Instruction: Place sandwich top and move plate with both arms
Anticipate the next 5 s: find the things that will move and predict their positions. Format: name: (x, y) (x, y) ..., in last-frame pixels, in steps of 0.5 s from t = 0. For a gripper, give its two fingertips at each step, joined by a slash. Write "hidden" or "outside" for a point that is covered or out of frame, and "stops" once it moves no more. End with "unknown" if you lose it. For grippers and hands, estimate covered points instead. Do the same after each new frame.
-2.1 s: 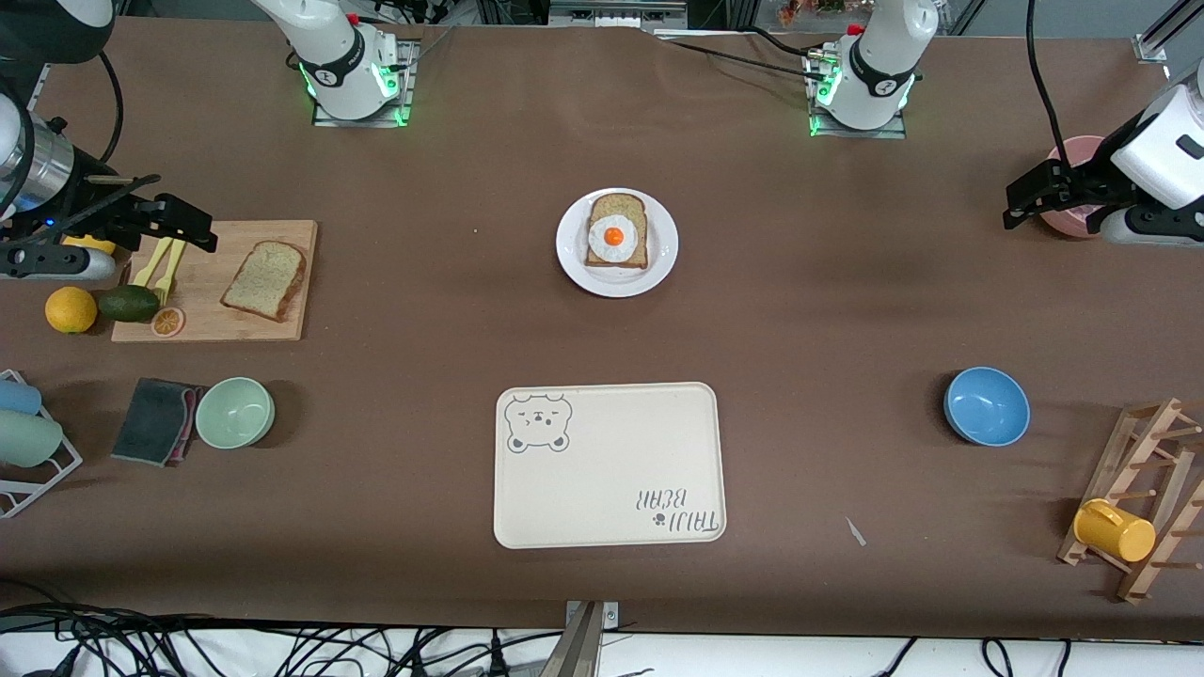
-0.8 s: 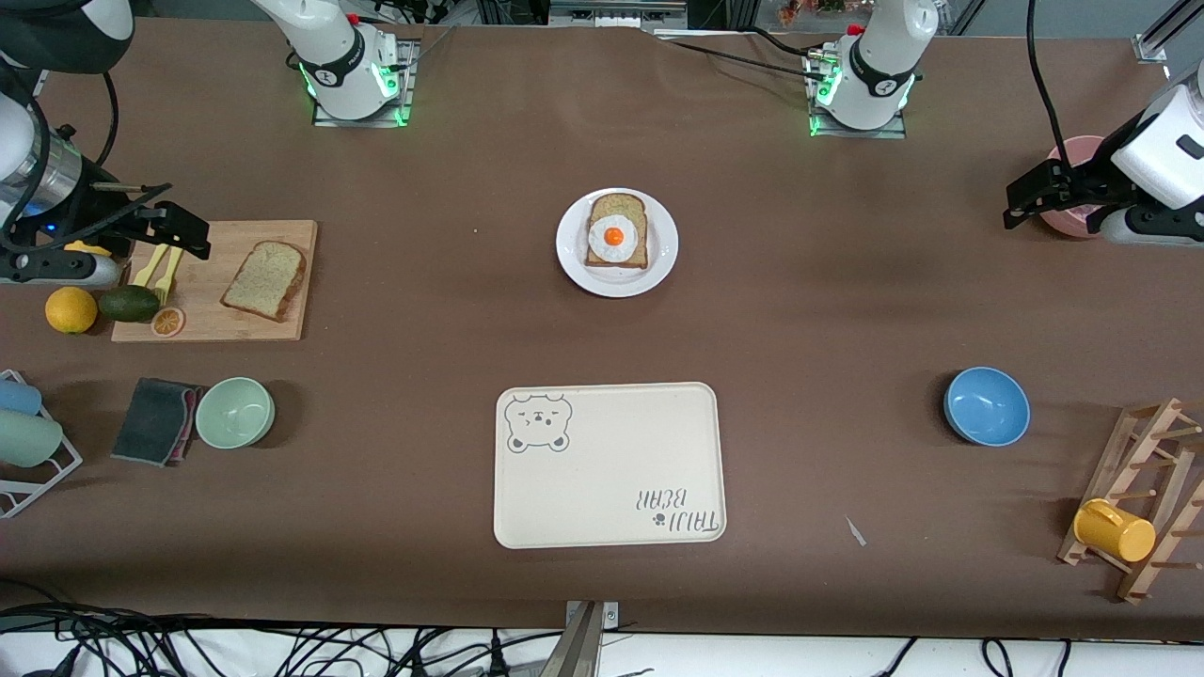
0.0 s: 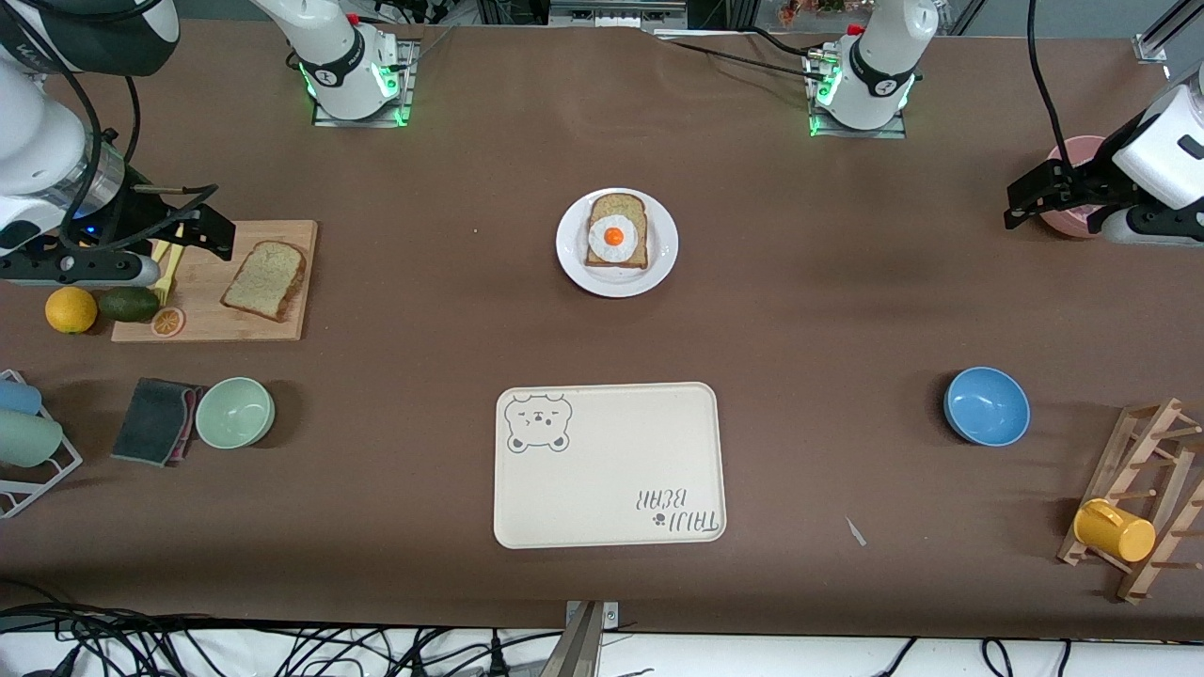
plain bread slice: (265, 280) (265, 280) (265, 280) (265, 280) (265, 280) (265, 280) (265, 280) (265, 280) (266, 284) (270, 295) (358, 265)
robot's left gripper: (1009, 221)/(1085, 225) (1009, 220)/(1085, 225) (1009, 220)/(1085, 225) (1008, 220)/(1085, 225) (1008, 220)/(1084, 225) (1008, 220)/(1084, 225) (1008, 220)/(1084, 225) (1008, 220)/(1084, 225) (1008, 220)/(1084, 225) (1018, 222)/(1094, 225) (1060, 218)/(1135, 216)
robot's right gripper: (152, 252)/(226, 254) (181, 263)/(251, 265) (230, 255)/(289, 262) (262, 261)/(310, 268) (271, 272)/(311, 281) (270, 271)/(307, 279) (280, 271)/(308, 276) (286, 272)/(297, 274) (285, 274)/(294, 276) (291, 271)/(295, 272) (371, 238)/(375, 238)

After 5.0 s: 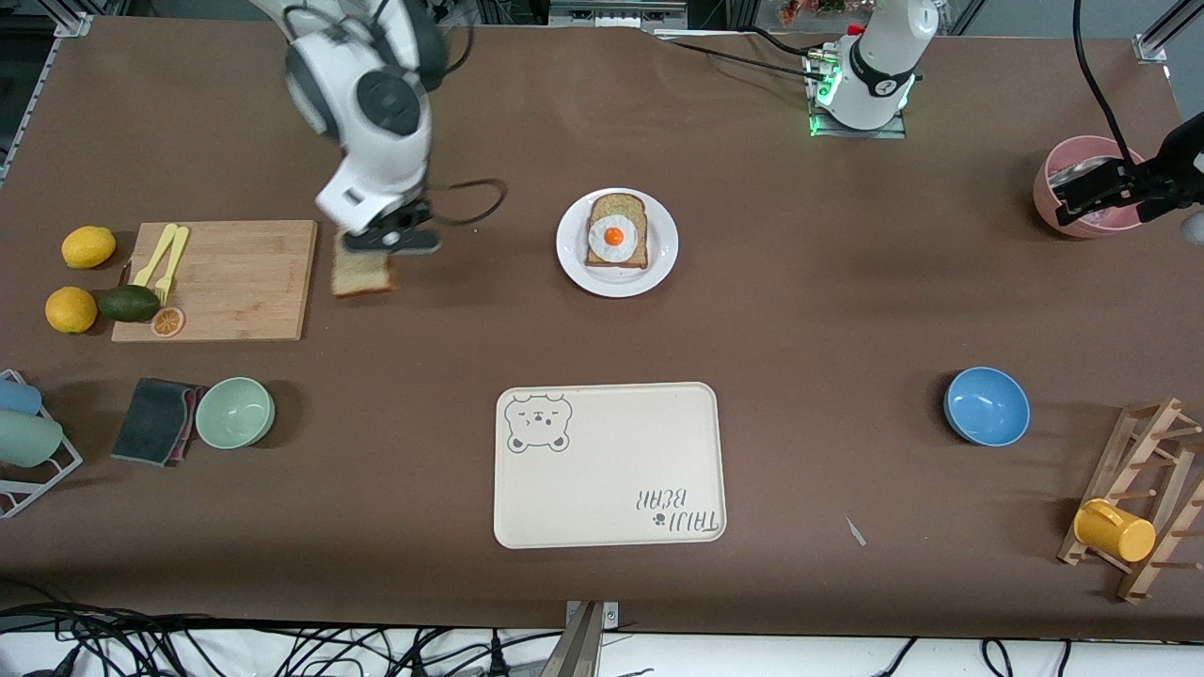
plain bread slice: (363, 263) (499, 217) (594, 216) (610, 221) (611, 222) (613, 226) (623, 233) stops
robot's left gripper: (1061, 217)/(1135, 214) (1064, 202)/(1141, 200) (1055, 200)/(1130, 200) (1044, 217)/(1117, 217) (1017, 228)/(1089, 232) (1000, 229)/(1076, 235) (981, 232)/(1057, 240) (982, 234)/(1057, 241) (942, 243)/(1013, 255) (823, 245)/(875, 263) (730, 264)/(767, 277)
robot's right gripper: (379, 234)/(383, 234) (517, 186)/(521, 185) (622, 189)/(626, 189) (635, 189)/(638, 189) (631, 197)/(634, 197) (634, 203)/(639, 203) (623, 212)/(664, 216) (563, 214)/(621, 230) (448, 251)/(512, 265) (288, 254)/(360, 254) (173, 235)/(245, 240)

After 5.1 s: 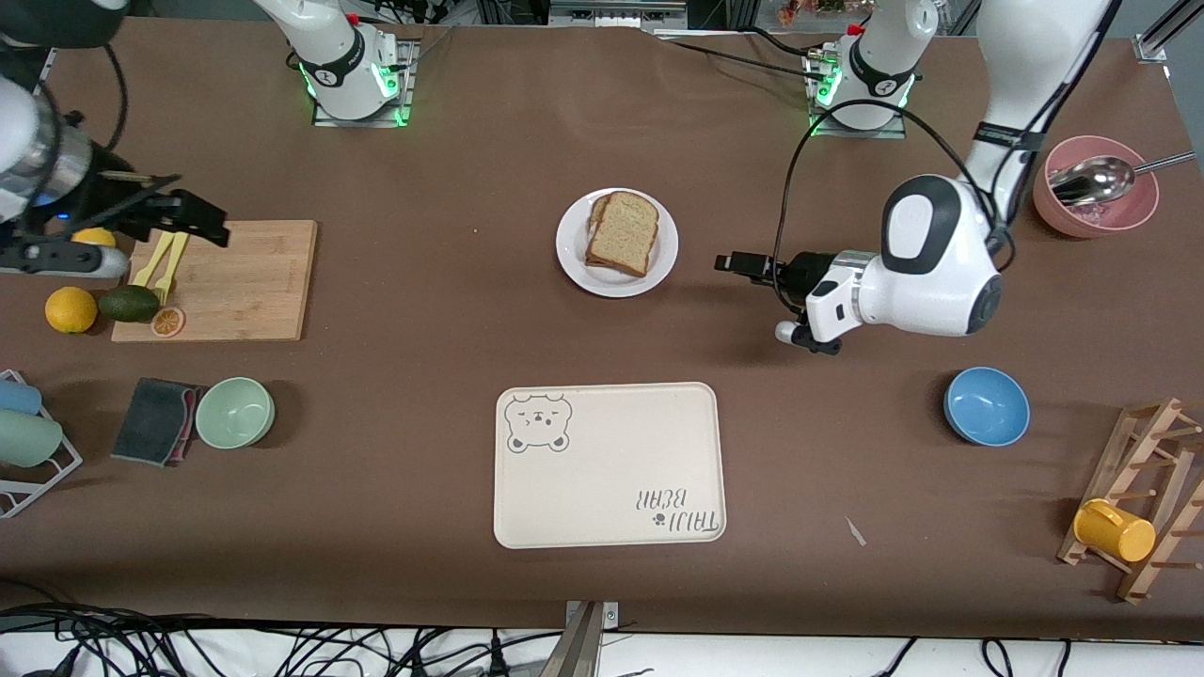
plain bread slice: (623, 233) (623, 233) (623, 233) (623, 233) (623, 233) (623, 233) (627, 232) (633, 242) (638, 259) (630, 309) (635, 366)
white round plate: (617, 243) (617, 243) (617, 243) (617, 243) (617, 243) (617, 243) (617, 243) (621, 254) (625, 271) (618, 321) (620, 382)
bread slice with fried egg: (617, 231) (617, 231) (617, 231) (617, 231) (617, 231) (617, 231) (617, 231) (622, 241) (627, 258) (617, 308) (618, 366)
robot's left gripper: (717, 261)/(750, 275) (702, 253)/(723, 271) (684, 246)/(695, 259) (670, 241)/(680, 257) (665, 242)/(673, 255) (661, 241)/(667, 251) (663, 246)/(665, 250) (666, 252)/(667, 253) (677, 270)/(678, 271) (670, 316)/(671, 317) (677, 369)/(678, 369)
robot's right gripper: (150, 235)/(222, 240) (110, 248)/(181, 253) (103, 253)/(175, 258) (107, 241)/(179, 246) (93, 235)/(166, 240) (105, 248)/(178, 250) (56, 245)/(136, 249) (50, 245)/(131, 250) (51, 248)/(133, 252) (55, 250)/(137, 253) (63, 254)/(144, 256)

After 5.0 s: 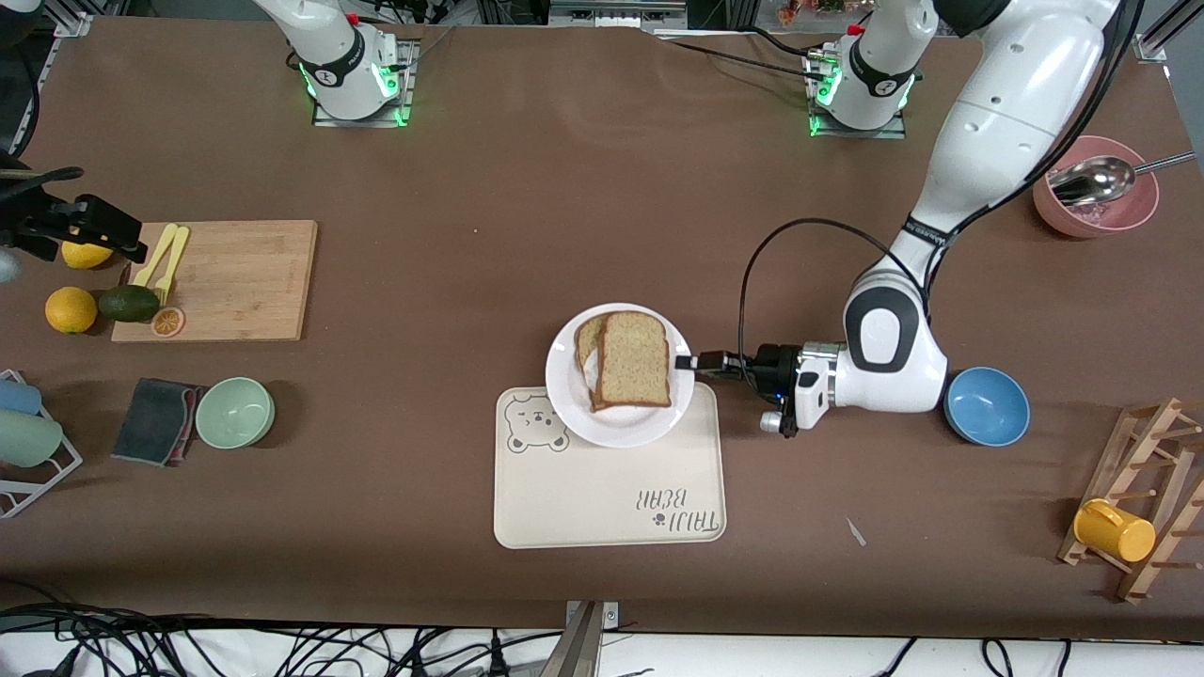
plain bread slice: (634, 359) (641, 418) (644, 445) (640, 451) (636, 450) (641, 453) stops
white round plate: (619, 374) (627, 433) (631, 460) (629, 464) (627, 463) (630, 467) stops
bread slice with fried egg: (617, 359) (623, 418) (626, 445) (623, 451) (621, 450) (626, 453) stops
robot's left gripper: (676, 362)/(677, 363) (686, 419)/(687, 419) (683, 438)/(684, 438) (679, 440)/(680, 439) (674, 438)/(675, 438) (679, 444)/(683, 444) (679, 446)/(688, 446) (685, 446)/(695, 447) (710, 445)/(723, 448) (779, 419)/(799, 426) (816, 392)/(872, 412)
robot's right gripper: (60, 254)/(142, 256) (73, 259)/(154, 260) (77, 262)/(157, 263) (87, 266)/(167, 266) (98, 274)/(175, 273) (99, 277)/(177, 276) (102, 277)/(179, 276) (118, 274)/(192, 273) (118, 274)/(192, 273) (116, 274)/(191, 273) (107, 273)/(183, 272)

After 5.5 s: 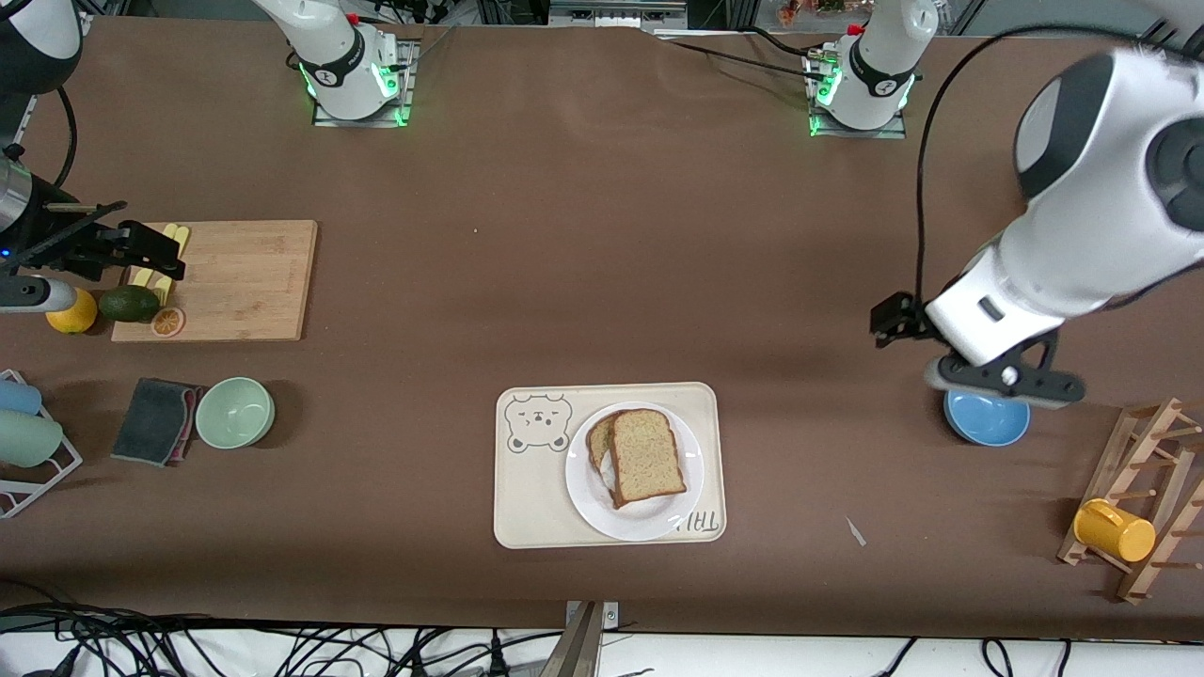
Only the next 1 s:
robot's left gripper: (879, 340)/(953, 353) (974, 267)/(1059, 268) (988, 240)/(1067, 237)

